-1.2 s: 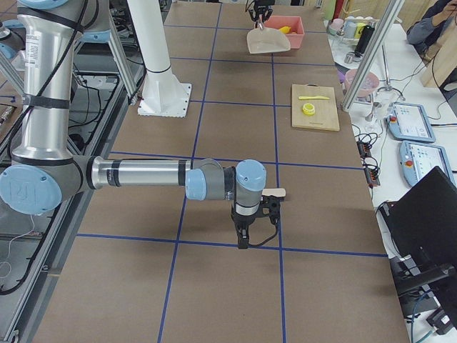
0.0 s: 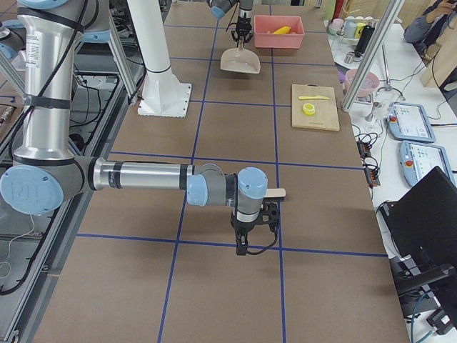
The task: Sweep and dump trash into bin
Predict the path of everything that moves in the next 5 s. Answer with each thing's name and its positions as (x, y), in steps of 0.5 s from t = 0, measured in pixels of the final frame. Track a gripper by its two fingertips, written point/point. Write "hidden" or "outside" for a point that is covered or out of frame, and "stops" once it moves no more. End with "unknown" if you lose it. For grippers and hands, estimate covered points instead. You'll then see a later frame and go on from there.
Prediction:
beige dustpan: (240, 59) (237, 60) (235, 60) (232, 61) (231, 63) (231, 65) stops
robot's left gripper: (241, 52)/(237, 52) (237, 54)/(233, 54) (234, 54)/(229, 53) (233, 56)/(228, 55) (232, 57)/(227, 57) (233, 58)/(223, 57) (235, 54)/(222, 53) (248, 38)/(235, 41) (260, 19)/(250, 25) outside/(258, 7) outside

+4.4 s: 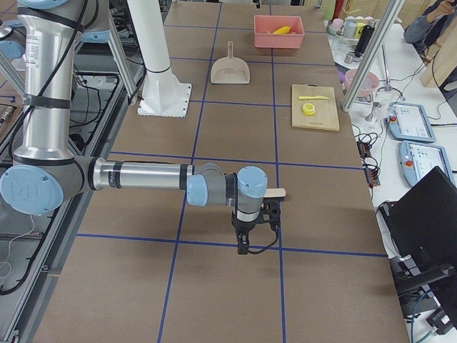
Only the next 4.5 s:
robot's left gripper: (264, 5)/(257, 13) outside outside outside/(251, 1) outside/(255, 2) outside/(254, 2) stops

